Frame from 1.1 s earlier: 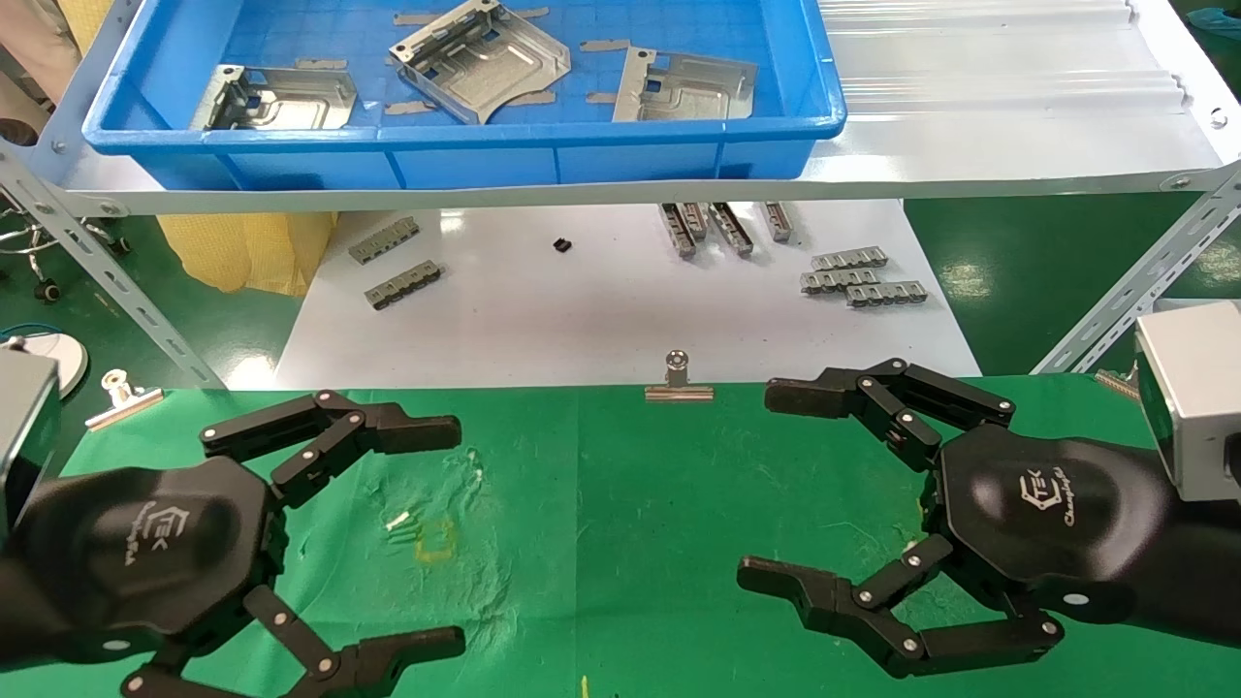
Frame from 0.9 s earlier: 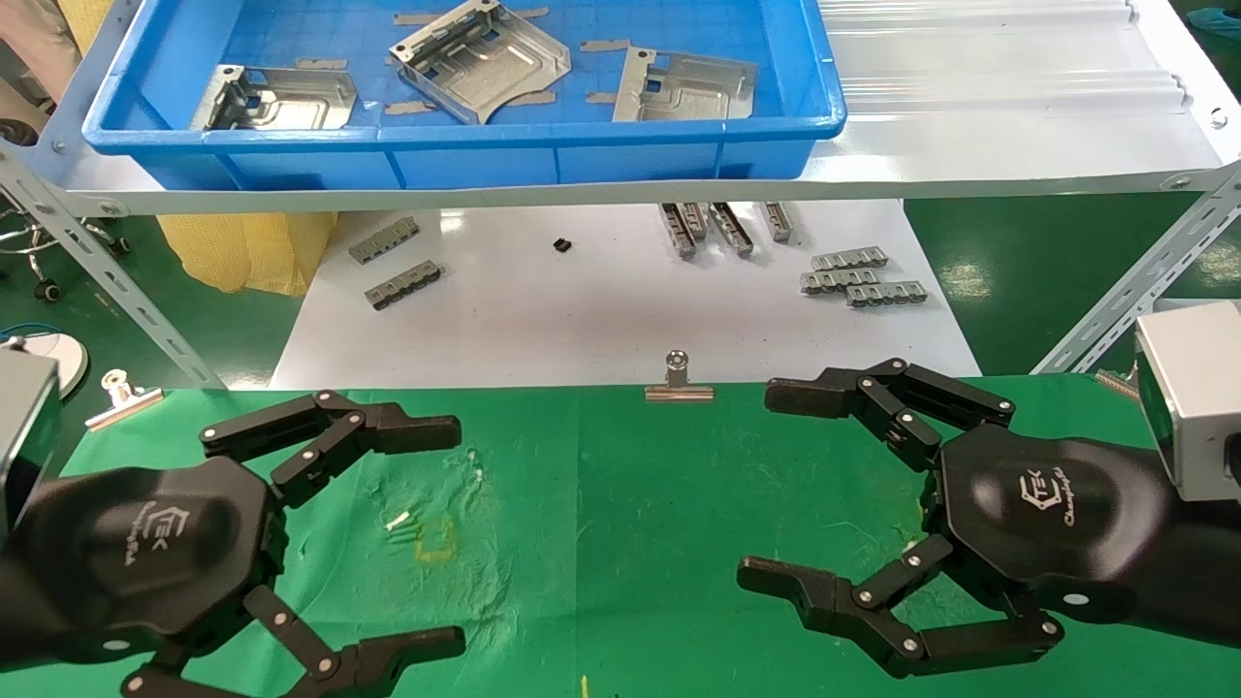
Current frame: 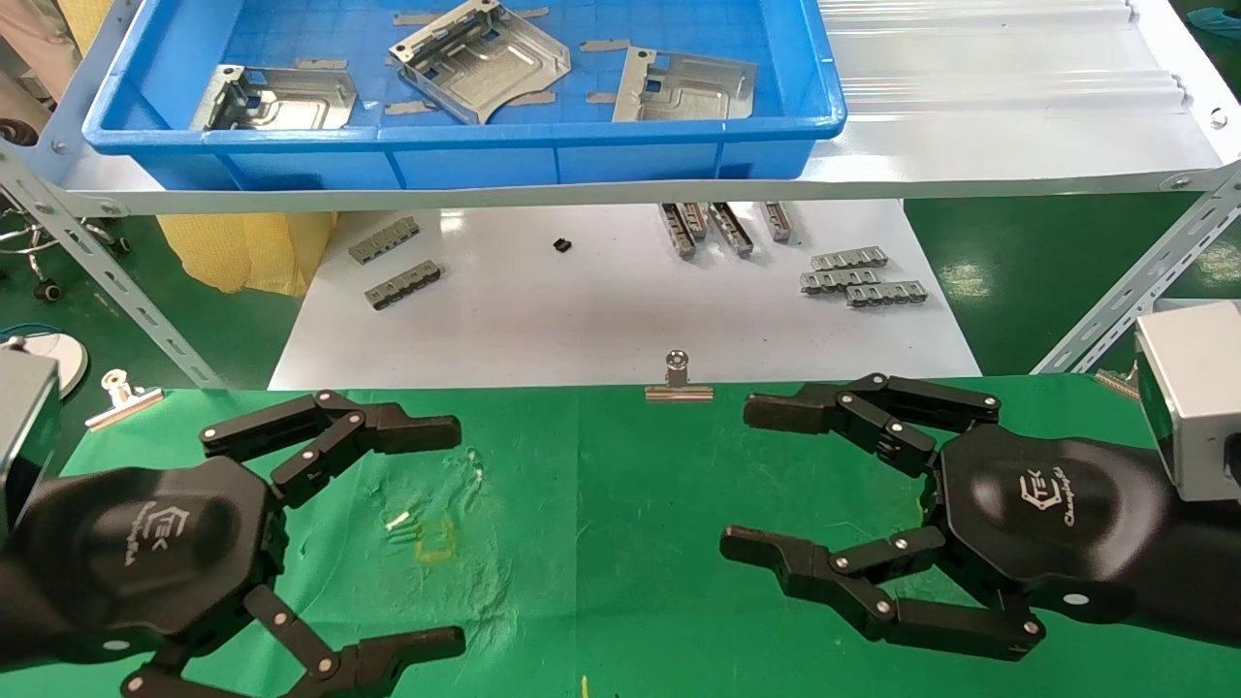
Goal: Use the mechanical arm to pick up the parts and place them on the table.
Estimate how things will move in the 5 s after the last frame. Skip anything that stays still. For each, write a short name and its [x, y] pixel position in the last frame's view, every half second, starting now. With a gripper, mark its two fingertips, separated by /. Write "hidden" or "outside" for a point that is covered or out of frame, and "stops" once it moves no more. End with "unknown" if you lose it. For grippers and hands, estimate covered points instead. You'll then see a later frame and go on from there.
stamped metal plate: [481, 60] [481, 60] [481, 60] [481, 60] [481, 60] [481, 60] [483, 59] [489, 55] [504, 2] [527, 161] [438, 475]
robot's left gripper: [484, 623]/[478, 450] [484, 622]/[478, 449] [510, 440]/[489, 298] [569, 71]/outside [555, 7]/outside [522, 38]/outside [504, 49]/[459, 22] [488, 18]/[470, 7] outside [521, 140]/[516, 124] [472, 417]/[472, 403]
robot's right gripper: [835, 517]/[838, 408] [820, 483]/[823, 432] [817, 462]/[818, 450] [817, 460]/[818, 453] [817, 460]/[818, 453] [817, 460]/[818, 453] [817, 460]/[818, 453] [817, 460]/[818, 453] [818, 468]/[819, 445] [824, 496]/[827, 423] [841, 527]/[844, 403]

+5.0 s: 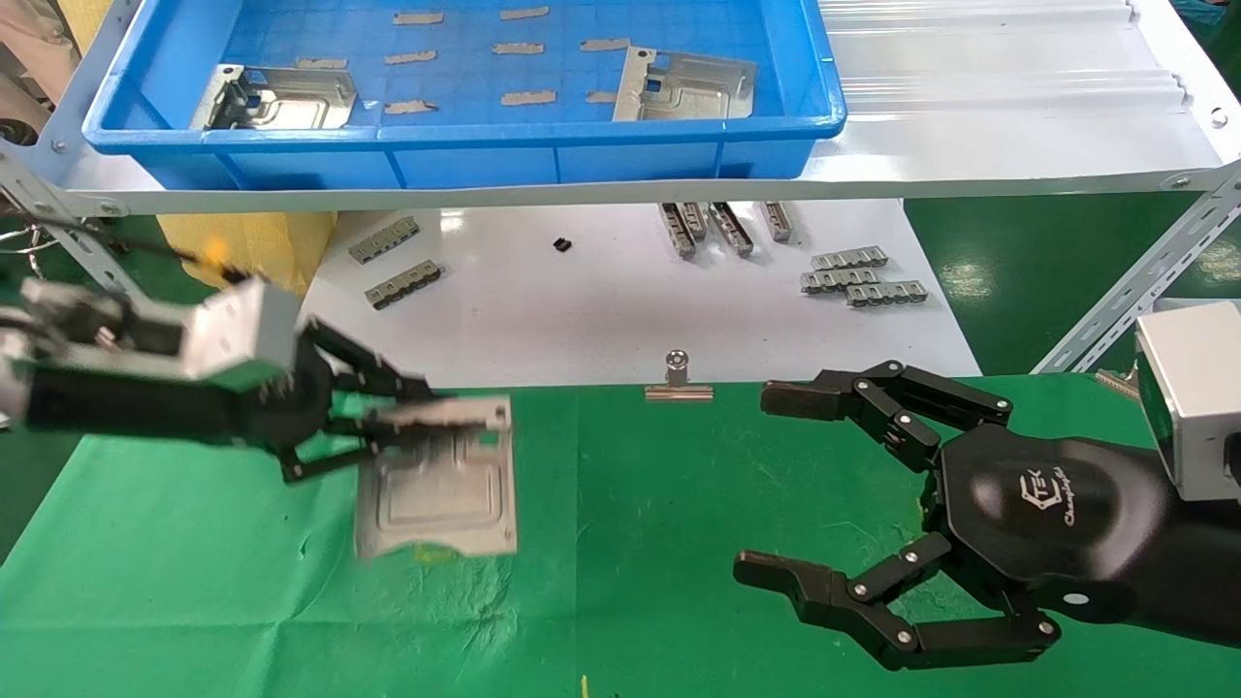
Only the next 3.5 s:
stamped metal plate: [438, 475] [430, 544] stops
robot's left gripper: [472, 417]/[472, 403] [462, 489]/[463, 476] [474, 485]/[475, 461] [489, 447]/[478, 395] [493, 458]/[476, 380] [498, 458]/[476, 367] [494, 477]/[473, 370] [487, 550]/[473, 408]

